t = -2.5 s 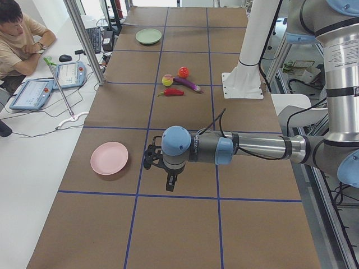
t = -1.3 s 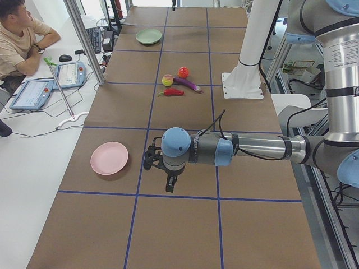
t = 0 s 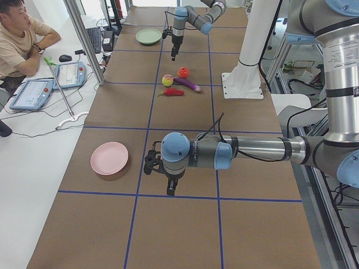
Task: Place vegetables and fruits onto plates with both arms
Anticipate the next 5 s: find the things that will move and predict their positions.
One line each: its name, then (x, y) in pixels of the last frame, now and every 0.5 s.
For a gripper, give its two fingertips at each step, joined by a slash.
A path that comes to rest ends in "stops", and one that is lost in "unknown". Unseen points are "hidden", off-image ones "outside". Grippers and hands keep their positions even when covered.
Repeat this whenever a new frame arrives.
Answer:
red round fruit: (183, 72) (183, 72) (183, 72) (183, 72) (183, 72) (176, 65) (164, 53) (153, 41) (150, 37) stops
robot's right gripper: (173, 62)/(177, 56) (176, 70)/(179, 63) (180, 74)/(183, 67) (183, 76)/(185, 69) (182, 76)/(184, 69) (176, 69)/(178, 64) (159, 51)/(161, 47) (149, 41)/(150, 36) (149, 36)/(149, 31) (148, 37)/(149, 31) (146, 52)/(150, 48)

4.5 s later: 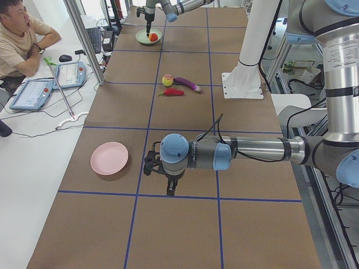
yellow peach: (167, 80) (167, 80) (167, 80) (167, 80) (167, 80) (166, 78) (165, 77) (160, 70) (147, 49) (145, 29) (148, 28)
robot's right gripper: (148, 38)/(149, 32) (147, 53)/(150, 49) (154, 70)/(159, 64) (162, 78)/(166, 71) (166, 81)/(169, 74) (168, 83)/(170, 76) (168, 82)/(170, 76) (161, 73)/(163, 68) (148, 52)/(150, 47) (147, 30)/(147, 25) (151, 27)/(150, 23)

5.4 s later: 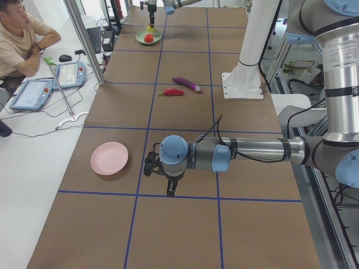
red chili pepper: (172, 92) (172, 92) (172, 92) (172, 92) (172, 92) (172, 92) (172, 92) (172, 92) (172, 92) (171, 93) (157, 100)
robot's left gripper: (172, 191)/(177, 171) (172, 190)/(177, 170) (157, 176)/(165, 158) (144, 151)/(156, 136) (145, 128)/(153, 114) (150, 119)/(155, 107) (163, 108)/(166, 96) (169, 97)/(170, 86) (169, 95)/(169, 86) (168, 96)/(168, 91) (159, 96)/(159, 92)
robot's right gripper: (153, 29)/(152, 25) (152, 29)/(151, 25) (150, 28)/(150, 24) (153, 27)/(152, 23) (155, 27)/(154, 22) (160, 20)/(159, 16) (171, 14)/(169, 10) (178, 8)/(176, 3) stops

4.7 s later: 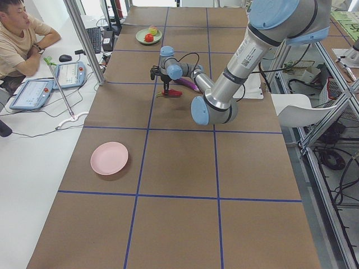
red chili pepper: (171, 93) (149, 105) (128, 117) (119, 138) (114, 153) stops
purple eggplant: (187, 84) (187, 84) (187, 84) (187, 84) (187, 84) (187, 84) (187, 84) (187, 84) (185, 84) (178, 84) (171, 84)
robot's left gripper: (166, 96)/(166, 92) (150, 98)/(152, 94) (121, 118)/(125, 115) (105, 139)/(110, 136) (100, 146)/(110, 140) (105, 131)/(115, 122) (134, 105)/(140, 95) (161, 91)/(167, 82) (179, 84)/(183, 76) (182, 85)/(185, 80) (178, 80)/(180, 77)

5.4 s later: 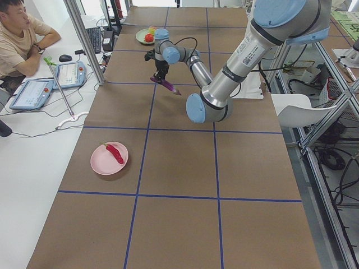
purple eggplant: (165, 85) (145, 112) (124, 140) (110, 160) (113, 165) stops
robot's left gripper: (160, 85)/(163, 82) (126, 110)/(131, 107) (101, 139)/(107, 137) (102, 159)/(108, 156) (105, 160)/(111, 156) (101, 159)/(113, 150) (102, 152)/(114, 142) (114, 163)/(124, 149) (145, 179)/(151, 162) (168, 184)/(170, 164) (172, 191)/(176, 170)

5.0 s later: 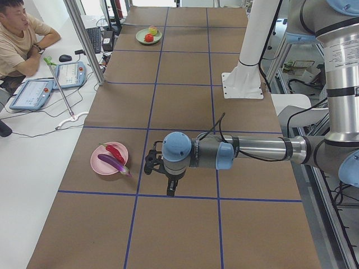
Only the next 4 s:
robot's left gripper: (172, 191)/(177, 171) (172, 195)/(178, 174) (174, 198)/(179, 177) (176, 201)/(180, 180) (176, 201)/(180, 180) stops

